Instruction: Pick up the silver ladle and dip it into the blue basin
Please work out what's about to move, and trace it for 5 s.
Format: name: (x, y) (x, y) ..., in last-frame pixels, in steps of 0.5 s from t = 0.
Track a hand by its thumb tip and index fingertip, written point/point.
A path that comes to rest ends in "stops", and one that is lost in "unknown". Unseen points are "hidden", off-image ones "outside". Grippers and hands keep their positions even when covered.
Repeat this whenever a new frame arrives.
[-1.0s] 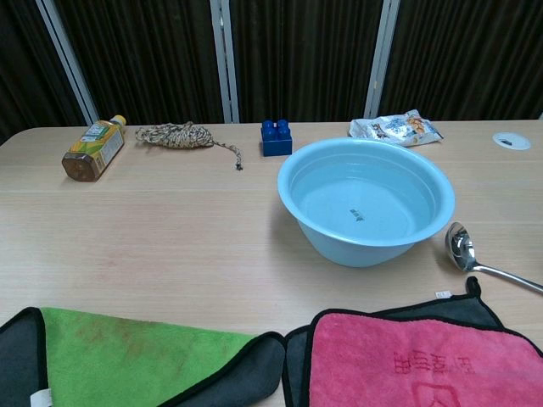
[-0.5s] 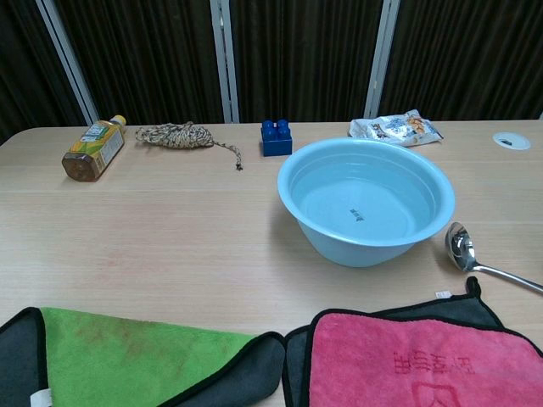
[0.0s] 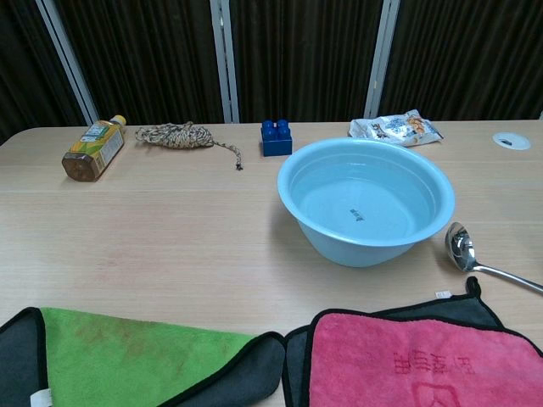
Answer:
silver ladle: (509, 276) (509, 276) (509, 276) (509, 276) (509, 276) (509, 276) (509, 276) (516, 282) (518, 268) (528, 244) (540, 192)
five-fingered robot hand: outside outside outside (541, 298)/(541, 276) (541, 296)/(536, 279) (541, 293)/(531, 281) (537, 291)/(530, 281) (541, 290)/(537, 282) (541, 268)/(541, 258) outside outside

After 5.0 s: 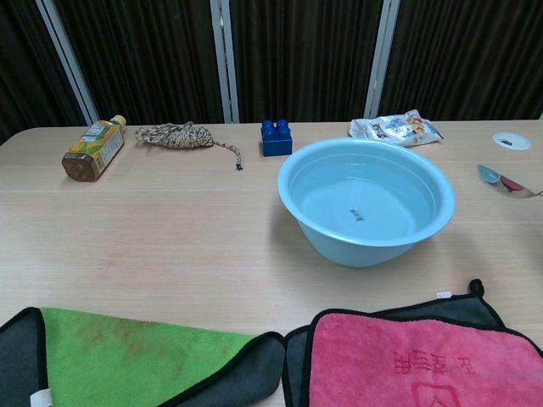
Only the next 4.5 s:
silver ladle: (540, 192) (535, 148) (485, 175) (440, 170) (421, 165) (416, 155) (421, 192) (416, 194) (423, 167) (429, 142)
five-fingered robot hand: outside outside (504, 174)/(497, 165) (457, 168)/(451, 158) (421, 170)/(415, 161) (416, 160)/(411, 153) (419, 198)/(415, 191) (416, 200)/(411, 194) (424, 172)/(419, 164) (434, 144)/(429, 135)

